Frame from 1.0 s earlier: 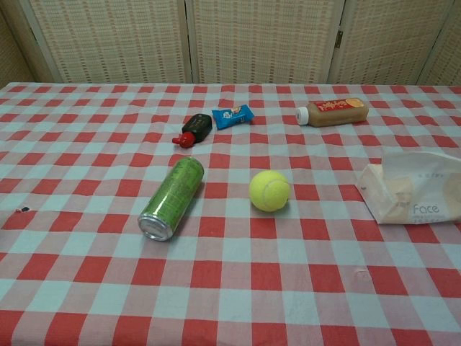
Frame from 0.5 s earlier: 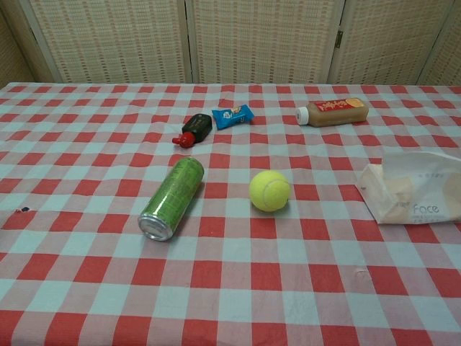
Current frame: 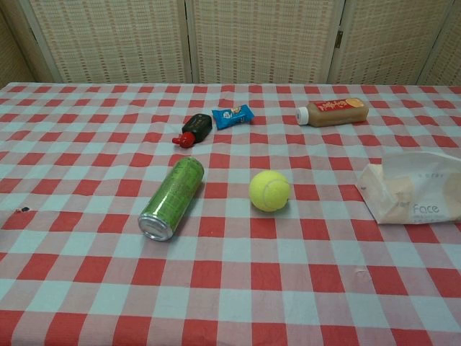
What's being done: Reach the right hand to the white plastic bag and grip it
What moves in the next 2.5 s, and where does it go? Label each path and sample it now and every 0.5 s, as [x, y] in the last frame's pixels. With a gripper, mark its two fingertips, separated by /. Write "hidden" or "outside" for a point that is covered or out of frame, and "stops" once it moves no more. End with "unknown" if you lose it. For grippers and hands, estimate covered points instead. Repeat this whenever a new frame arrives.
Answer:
white tissue sheet: [422, 165] [422, 165] [422, 165] [424, 162] [429, 153] [440, 99]
right gripper: outside [442, 120]/[460, 143] [445, 150]/[460, 168] [453, 160]/[460, 167] outside outside

